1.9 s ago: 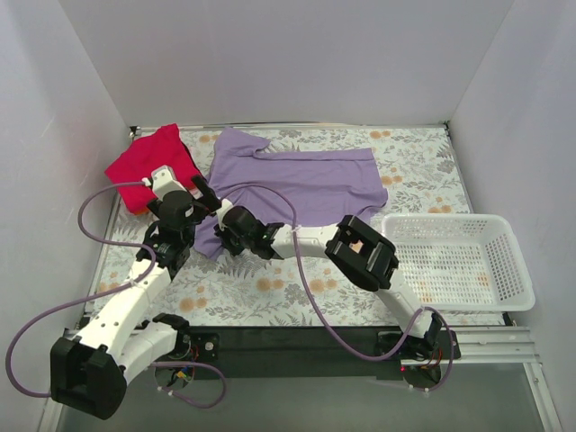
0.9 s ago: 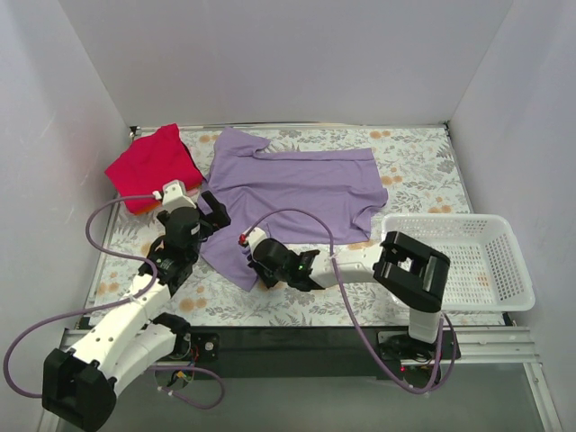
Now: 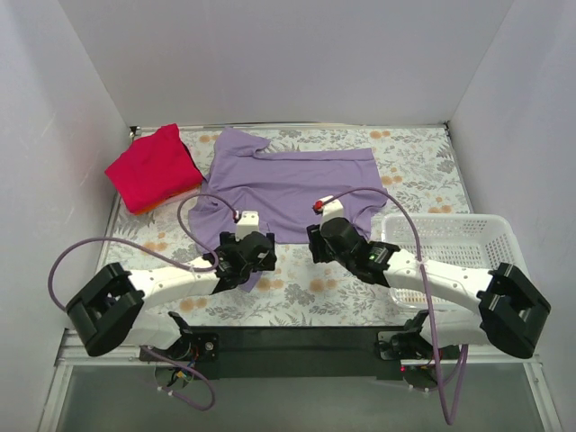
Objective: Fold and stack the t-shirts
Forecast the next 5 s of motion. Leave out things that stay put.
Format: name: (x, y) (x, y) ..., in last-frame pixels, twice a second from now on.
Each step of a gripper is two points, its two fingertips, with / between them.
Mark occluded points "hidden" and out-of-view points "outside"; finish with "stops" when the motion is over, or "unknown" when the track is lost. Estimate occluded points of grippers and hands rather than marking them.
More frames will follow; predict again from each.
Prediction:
robot's left gripper: (237, 253)/(268, 254) (246, 253)/(275, 256) (254, 253)/(276, 256) (258, 255)/(264, 255) (257, 255)/(260, 255) (242, 245)/(245, 245) (231, 246)/(234, 246) (228, 246)/(231, 246) (225, 246)/(228, 245) (214, 211)/(218, 210) (201, 201)/(205, 200)
robot's right gripper: (310, 246)/(322, 240) (325, 245)/(338, 241) (330, 246)/(343, 242) (331, 244)/(345, 241) (337, 245)/(351, 242) (335, 236)/(348, 234) (345, 221)/(359, 219) (351, 220)/(364, 218) (359, 226)/(362, 225) (370, 192)/(373, 191) (395, 190)/(398, 190)

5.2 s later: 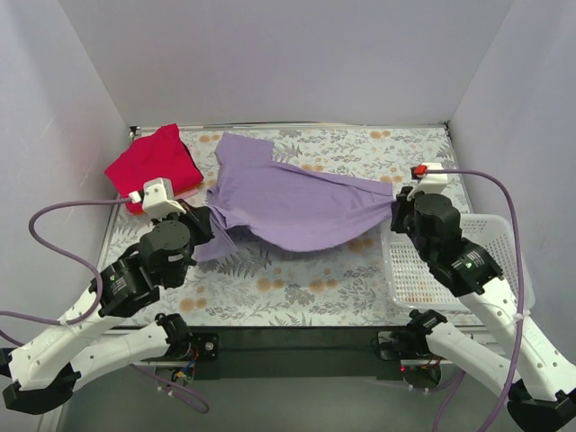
purple t-shirt: (284, 200) (286, 212) (285, 213) (285, 210) (285, 208) (286, 204) stops
robot's left gripper: (205, 207)/(209, 206) (210, 224)/(213, 223) (224, 215)/(228, 214) (230, 203)/(233, 202) (235, 188)/(238, 188) (226, 179)/(254, 178) (213, 211)/(240, 205) (219, 228)/(237, 224) (221, 235)/(232, 232) (221, 229)/(232, 225) (224, 227)/(227, 226)
robot's right gripper: (391, 203)/(394, 203) (377, 224)/(380, 224) (370, 224)/(373, 223) (369, 220)/(371, 220) (375, 211)/(378, 211) (377, 202)/(379, 202) (378, 195)/(380, 195) stops

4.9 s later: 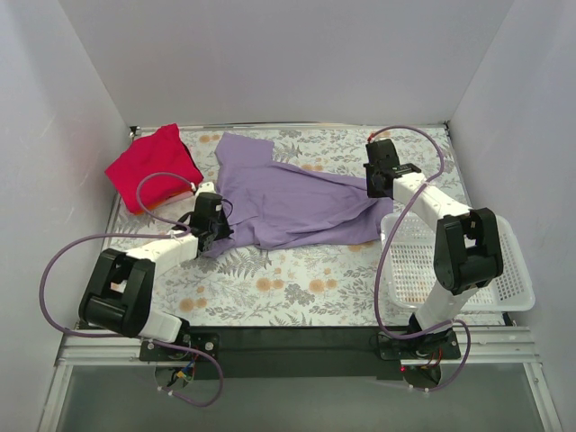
robot's left gripper: (224, 228)/(228, 227) (221, 216)/(224, 216) (210, 212)/(213, 211) (197, 217)/(223, 207) (190, 238)/(216, 223) (194, 244)/(212, 230) (192, 251)/(205, 239) (202, 256)/(206, 252) (193, 248)/(196, 245) (176, 241)/(177, 238) (170, 247)/(185, 223)

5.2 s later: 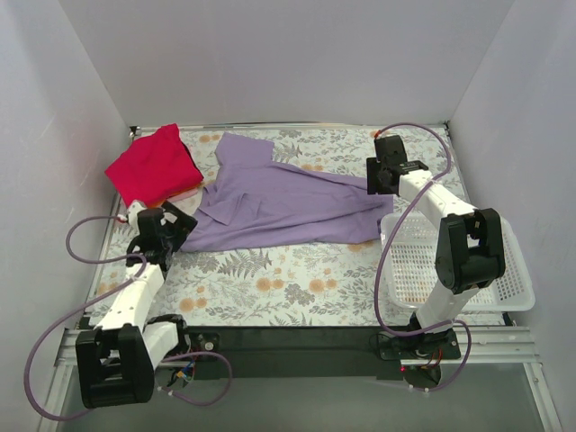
purple t-shirt: (282, 203) (282, 203) (281, 202) (276, 200) (270, 198) (268, 198) (268, 198) (268, 198) (270, 201) stops
robot's left gripper: (175, 242)/(193, 218) (214, 210)/(238, 195) (245, 203)/(268, 191) (235, 198)/(256, 183) (223, 196)/(243, 179) (223, 196)/(244, 181) (223, 197)/(244, 182) (222, 197)/(244, 182) (222, 197)/(244, 183) (222, 197)/(244, 182) (222, 184)/(248, 175)
robot's right gripper: (374, 190)/(390, 189) (345, 188)/(366, 184) (326, 218)/(344, 213) (317, 219)/(334, 214) (309, 218)/(326, 212) (337, 221)/(357, 217) (345, 228)/(365, 225) (350, 231)/(362, 229) (358, 234)/(360, 234) (355, 252)/(369, 250) (349, 246)/(369, 243)

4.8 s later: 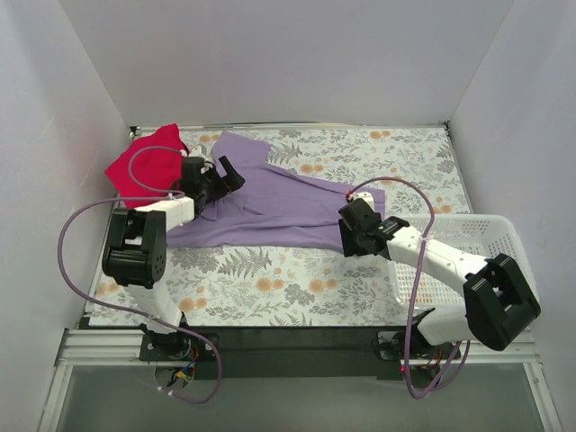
robot's left gripper: (221, 192)/(245, 180) (205, 203)/(230, 194) (203, 226)/(221, 220) (205, 222)/(221, 218) (212, 218)/(215, 217) (206, 193)/(208, 191) (191, 192)/(214, 182) (221, 190)/(247, 182) (229, 205)/(255, 199) (234, 203)/(252, 200) (235, 202)/(244, 201)
robot's right gripper: (351, 249)/(370, 245) (340, 235)/(360, 231) (335, 231)/(355, 227) (336, 230)/(356, 226) (337, 231)/(357, 226) (338, 230)/(358, 226) (340, 230)/(360, 226) (346, 230)/(366, 227) (346, 216)/(367, 213) (346, 217)/(366, 215) (346, 221)/(366, 218)

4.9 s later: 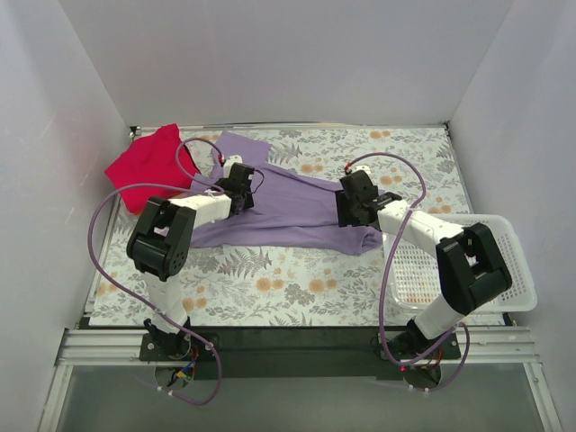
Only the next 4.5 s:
robot's left gripper: (234, 203)/(245, 201) (238, 199)/(241, 198) (236, 191)/(239, 190) (229, 175)/(231, 174) (220, 176)/(246, 169) (240, 197)/(267, 192) (259, 217)/(286, 215) (245, 211)/(272, 204) stops
robot's right gripper: (346, 220)/(366, 217) (348, 222)/(368, 219) (349, 221)/(369, 218) (352, 218)/(372, 216) (352, 219)/(372, 217) (350, 235)/(369, 232) (353, 244)/(372, 241) (353, 245)/(372, 243) (350, 242)/(365, 239) (351, 242)/(353, 241)

